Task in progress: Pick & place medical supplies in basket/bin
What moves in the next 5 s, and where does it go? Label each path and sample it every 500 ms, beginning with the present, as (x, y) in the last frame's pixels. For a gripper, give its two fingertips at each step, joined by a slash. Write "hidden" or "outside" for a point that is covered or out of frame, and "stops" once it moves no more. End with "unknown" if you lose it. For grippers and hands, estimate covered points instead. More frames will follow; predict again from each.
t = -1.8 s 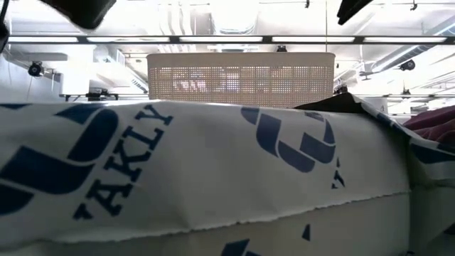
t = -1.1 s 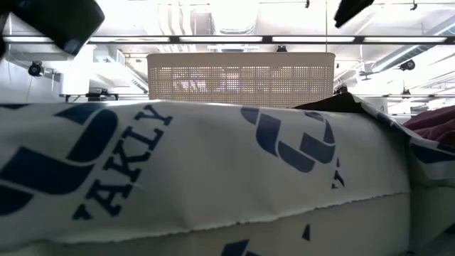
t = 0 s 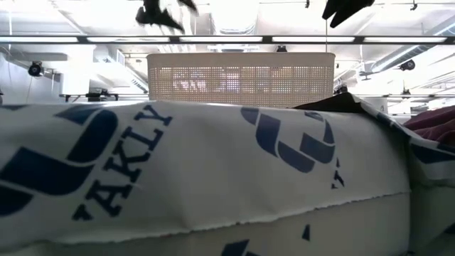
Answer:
white mailer package with blue logos: (217, 186) (217, 186) (217, 186) (215, 185) (202, 179) (173, 169) (150, 150) (114, 123) (222, 125) (272, 165) (277, 174)
robot's left gripper: (183, 27)/(195, 11) (69, 7)/outside outside (29, 174)/(100, 118) outside/(55, 186) (50, 203)/(104, 164) (110, 172)/(145, 148) (120, 170)/(153, 149) (146, 130)/(177, 100) (145, 118)/(174, 86) (145, 86)/(174, 21)
robot's right gripper: (324, 19)/(331, 27) (351, 18)/(341, 56) (320, 59)/(323, 125) (277, 86)/(287, 171) (200, 71)/(224, 185) (152, 30)/(177, 138) (173, 38)/(196, 126) outside/(175, 91) (180, 39)/(212, 101) (216, 101)/(242, 141) (258, 125)/(264, 155)

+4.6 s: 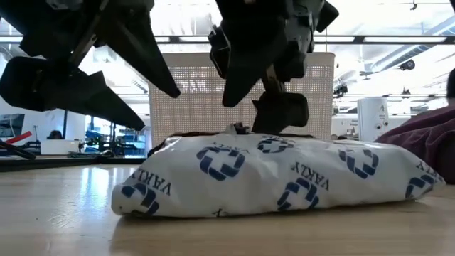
white mailer package with blue logos: (277, 174) (277, 174) (261, 175) (226, 174) (212, 176) (212, 176) (210, 154) (220, 154) (217, 110) (230, 41) (245, 79)
robot's left gripper: (143, 119)/(172, 88) (148, 100)/(179, 34) (149, 191)/(190, 158) (111, 137)/(136, 130) (94, 113)/(129, 85) (100, 176)/(137, 146) (121, 205)/(157, 179) (139, 201)/(170, 178) (141, 148)/(168, 129) outside outside
robot's right gripper: (228, 105)/(250, 146) (270, 127)/(271, 159) (290, 134)/(284, 165) (290, 86)/(285, 145) (227, 111)/(247, 150) (233, 126)/(244, 175) (229, 83)/(235, 149) (233, 107)/(245, 164) (223, 79)/(228, 107) outside (251, 60)/(258, 66)

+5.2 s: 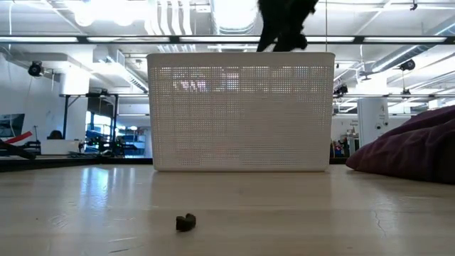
robot's left gripper: outside outside outside outside outside outside outside (104, 25)/(98, 16) (106, 38)/(101, 29) (109, 49)/(104, 41) (113, 68)/(109, 61)
robot's right gripper: (257, 55)/(267, 64) outside outside outside outside outside/(385, 9) outside/(382, 10) outside/(363, 22) (384, 9)/(356, 44) (380, 34)/(353, 65) (377, 43)/(352, 72)

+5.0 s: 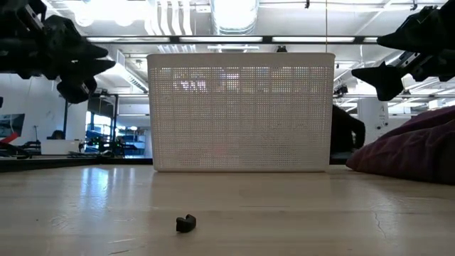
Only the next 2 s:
robot's left gripper: (113, 68)/(109, 61) (114, 89)/(111, 83) (114, 105)/(111, 100) (113, 110)/(111, 105) (113, 110)/(111, 105)

